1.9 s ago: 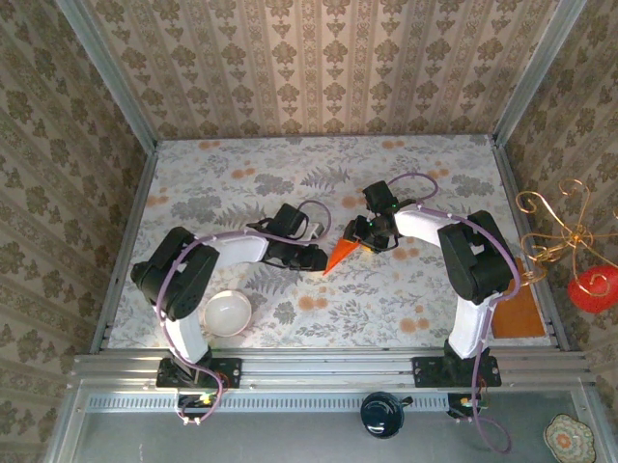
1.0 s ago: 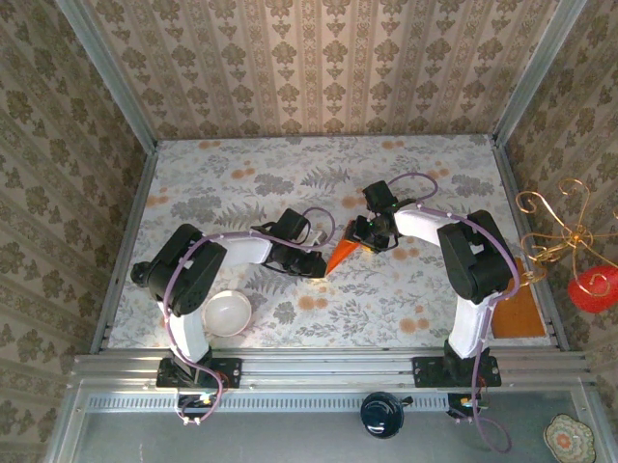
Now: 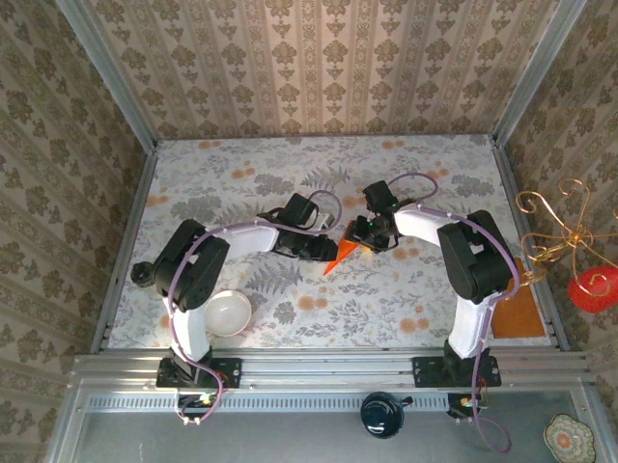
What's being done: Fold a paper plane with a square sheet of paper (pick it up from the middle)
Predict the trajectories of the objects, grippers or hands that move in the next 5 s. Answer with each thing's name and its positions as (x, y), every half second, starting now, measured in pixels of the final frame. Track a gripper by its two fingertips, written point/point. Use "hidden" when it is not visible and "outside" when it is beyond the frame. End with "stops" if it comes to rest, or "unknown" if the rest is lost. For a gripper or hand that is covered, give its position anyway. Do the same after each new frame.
robot's right gripper: (350, 241)/(364, 247) (351, 241)/(364, 247) (351, 241)/(364, 247) (351, 242)/(364, 247) (350, 242)/(364, 247) (350, 240)/(364, 246) (356, 240)/(367, 245) (342, 239)/(347, 242) (345, 244)/(349, 246) stops

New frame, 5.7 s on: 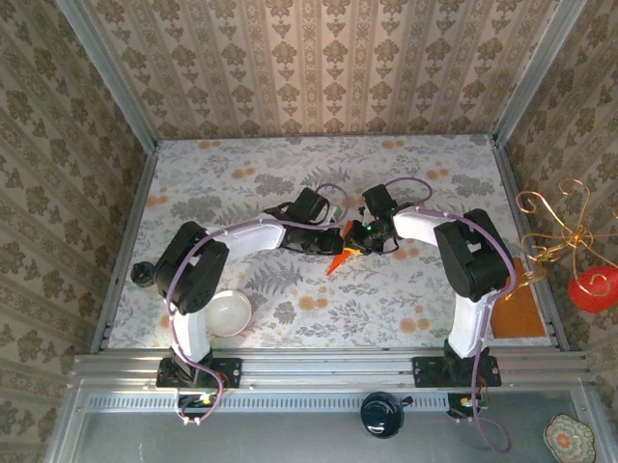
orange paper plane: (348, 244) (347, 244) (346, 244) (346, 244) (346, 243) (346, 243) (345, 244) (343, 245) (340, 247) (338, 249) (336, 250)
robot's left gripper: (341, 250)/(342, 250) (342, 264)/(343, 264) (340, 261)/(340, 261) (341, 259)/(341, 259) (339, 262)/(339, 262) (338, 263)/(339, 263) (337, 265)/(337, 265) (331, 272)/(332, 272) (326, 278)/(326, 278) (321, 269)/(322, 269) (327, 269)/(328, 269)
robot's right gripper: (347, 247)/(351, 249) (347, 247)/(350, 248) (347, 247)/(350, 248) (347, 247)/(350, 248) (347, 247)/(350, 248) (347, 247)/(351, 249) (347, 247)/(350, 248) (346, 247)/(350, 248) (346, 247)/(349, 248) (342, 250)/(346, 251) (337, 253)/(340, 255)

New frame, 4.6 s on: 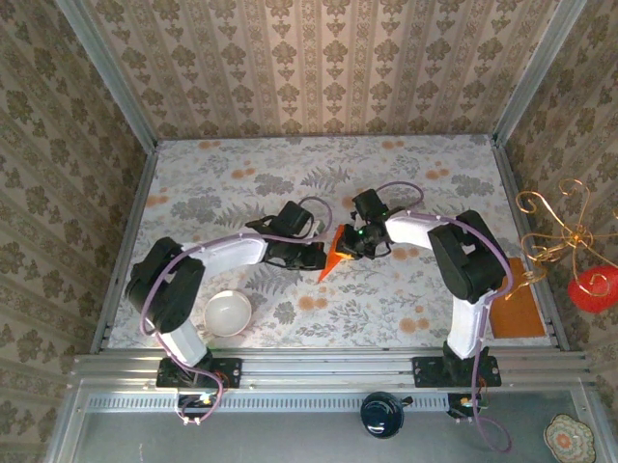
robot's left gripper: (324, 266)/(325, 266) (326, 269)/(327, 269) (322, 271)/(322, 271) (322, 271)/(322, 271) (325, 269)/(326, 269) (325, 270)/(325, 269) (324, 270)/(325, 270) (324, 270)/(325, 269) (330, 264)/(330, 263) (329, 264)/(330, 264) (313, 235)/(321, 233)
robot's right gripper: (339, 252)/(342, 254) (337, 253)/(340, 255) (335, 249)/(338, 251) (330, 257)/(332, 257) (331, 259)/(332, 259) (332, 257)/(333, 257) (343, 244)/(343, 244) (349, 236)/(349, 236) (345, 239)/(345, 239) (358, 223)/(360, 224) (360, 212)/(372, 217)

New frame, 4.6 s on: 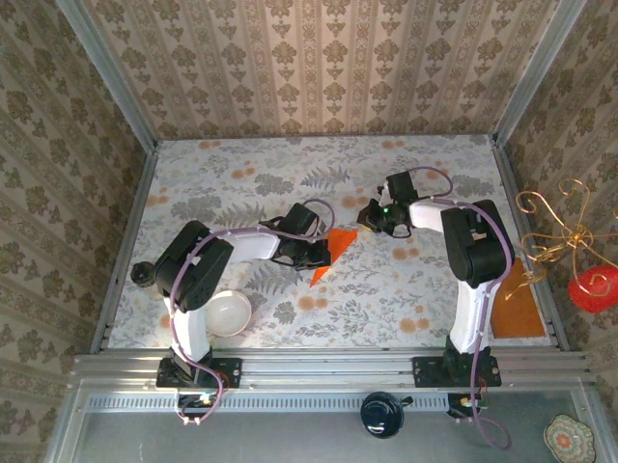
orange paper plane: (331, 251) (331, 251) (331, 251) (331, 252) (332, 254) (322, 250) (303, 240) (312, 251) stops
robot's left gripper: (329, 264)/(330, 264) (300, 230)/(310, 227) (254, 254)/(278, 244) (257, 256)/(282, 245) (259, 258)/(284, 248) (251, 256)/(276, 244) (251, 251)/(273, 237) (280, 257)/(294, 250) (305, 252)/(316, 248) (308, 260)/(320, 257) (309, 264)/(322, 262)
robot's right gripper: (358, 221)/(360, 223) (358, 216)/(372, 221) (323, 246)/(344, 248) (330, 249)/(347, 250) (340, 255)/(350, 257) (341, 242)/(343, 242) (314, 236)/(315, 236) (326, 247)/(327, 247) stops

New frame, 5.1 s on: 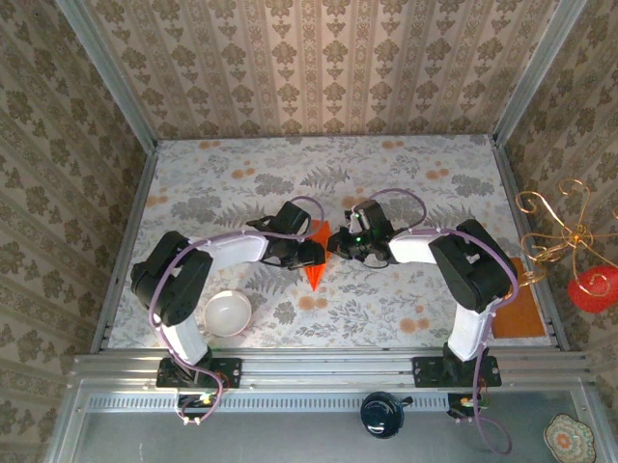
orange paper plane: (316, 252) (313, 253) (308, 238) (303, 223) (298, 212) (298, 214) (298, 206) (297, 198) stops
robot's left gripper: (309, 263)/(322, 261) (309, 264)/(318, 263) (310, 261)/(313, 261) (292, 227)/(295, 227) (292, 221)/(296, 221) (290, 224)/(299, 224) (290, 221)/(301, 222) (289, 207)/(302, 207) (284, 190)/(302, 190) (212, 196)/(249, 191) (164, 241)/(200, 232)
robot's right gripper: (328, 246)/(329, 247) (326, 245)/(330, 247) (335, 238)/(348, 244) (346, 232)/(361, 238) (349, 230)/(364, 236) (350, 231)/(365, 238) (350, 234)/(366, 241) (351, 233)/(367, 241) (355, 224)/(374, 232) (379, 199)/(414, 203) (420, 218)/(457, 222)

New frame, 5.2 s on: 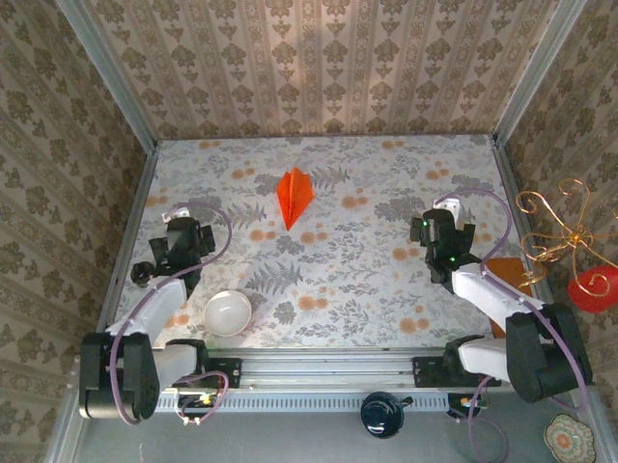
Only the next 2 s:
robot's left gripper: (164, 239)/(199, 230) (173, 226)/(207, 221) (185, 220)/(218, 219) stops
robot's right gripper: (426, 219)/(463, 224) (425, 211)/(460, 215) (420, 210)/(454, 213) stops

